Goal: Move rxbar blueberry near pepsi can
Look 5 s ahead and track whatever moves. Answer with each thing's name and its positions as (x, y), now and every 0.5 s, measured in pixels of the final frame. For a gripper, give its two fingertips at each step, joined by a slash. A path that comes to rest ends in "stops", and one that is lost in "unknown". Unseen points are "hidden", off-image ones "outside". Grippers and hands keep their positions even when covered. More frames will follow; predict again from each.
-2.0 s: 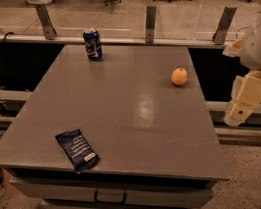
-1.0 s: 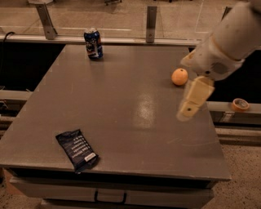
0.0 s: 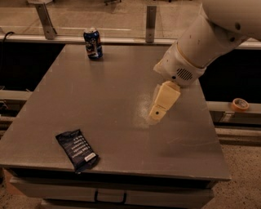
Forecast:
dark blue rxbar blueberry wrapper: (77, 150) (77, 150) (77, 150) (77, 150) (77, 150) (78, 149) (81, 147) (85, 142) (86, 140) (91, 131) (105, 104)
robot gripper: (151, 122)/(154, 69) (126, 141)/(141, 88) (101, 158)/(124, 105) (78, 169)/(106, 119) (64, 168)/(92, 123) (58, 161)/(82, 127) (63, 150)/(78, 134) (69, 143)/(79, 133) (71, 141)/(80, 133) (77, 131)/(85, 123) (93, 102)/(101, 93)

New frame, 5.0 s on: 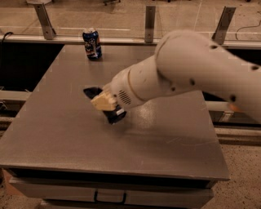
dark blue rxbar blueberry wrapper: (105, 104) (114, 75) (116, 65) (113, 57) (112, 47) (104, 47) (106, 53) (110, 56) (107, 56) (104, 60) (101, 65)
robot gripper: (93, 102)/(101, 93) (102, 72)/(109, 61) (104, 63)/(111, 50) (103, 55)/(110, 41) (102, 44)/(108, 31) (96, 46)/(101, 33) (97, 53)/(102, 40) (102, 56)/(107, 44) (99, 55)/(104, 43) (97, 60)/(103, 43) (96, 66)/(108, 32)

